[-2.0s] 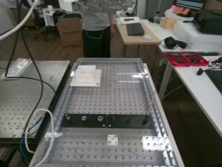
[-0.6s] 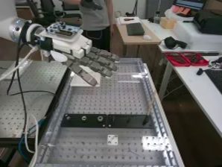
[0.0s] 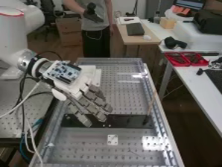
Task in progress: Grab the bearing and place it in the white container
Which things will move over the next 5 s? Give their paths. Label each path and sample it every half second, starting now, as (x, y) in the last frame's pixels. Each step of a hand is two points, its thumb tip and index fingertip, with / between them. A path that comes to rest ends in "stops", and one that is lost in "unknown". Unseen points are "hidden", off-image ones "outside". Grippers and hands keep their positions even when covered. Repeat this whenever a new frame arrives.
white and grey robot hand: (104, 100)/(111, 110) (102, 108)/(114, 125) (104, 112)/(117, 130) (105, 115)/(118, 133) (105, 115)/(118, 132) (105, 115)/(117, 132) (105, 115)/(117, 133) (106, 115)/(118, 133) (105, 116)/(118, 134) (106, 116)/(118, 134) (107, 114)/(120, 131)
human hand in black glove on the left: (98, 17)/(103, 21) (100, 22)/(105, 26) (101, 25)/(106, 29) (102, 27)/(106, 31) (102, 27)/(106, 32) (102, 28)/(106, 32) (102, 28)/(106, 32) stops

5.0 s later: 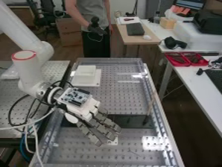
white and grey robot hand: (107, 114)/(120, 131) (108, 97)/(124, 113) (106, 65)/(123, 76) (99, 48)/(112, 58) (92, 46)/(104, 57) (89, 48)/(99, 57) (88, 53)/(99, 59) (89, 58)/(99, 65) (91, 59)/(101, 66) (98, 42)/(110, 49) (106, 25)/(119, 31)
human hand in black glove on the left: (103, 30)/(107, 34) (102, 18)/(108, 21) (98, 9)/(104, 12) (92, 6)/(98, 9) (90, 8)/(95, 11) (90, 11)/(96, 14) (89, 14)/(95, 17) (90, 15)/(95, 18) (90, 16)/(95, 19) outside outside
bare human hand on the right: (110, 32)/(111, 35) (110, 32)/(111, 35) (111, 33)/(112, 35) (112, 33)/(113, 35) (112, 32)/(113, 35) (109, 31)/(110, 33) (105, 28)/(106, 31) (105, 28)/(106, 31) (107, 29)/(108, 31) (114, 29)/(118, 31) (122, 29)/(128, 30)

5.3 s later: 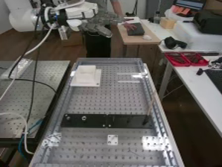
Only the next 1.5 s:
white and grey robot hand: (110, 15)/(124, 20) (116, 18)/(132, 25) (117, 24)/(131, 33) (115, 27)/(120, 36)

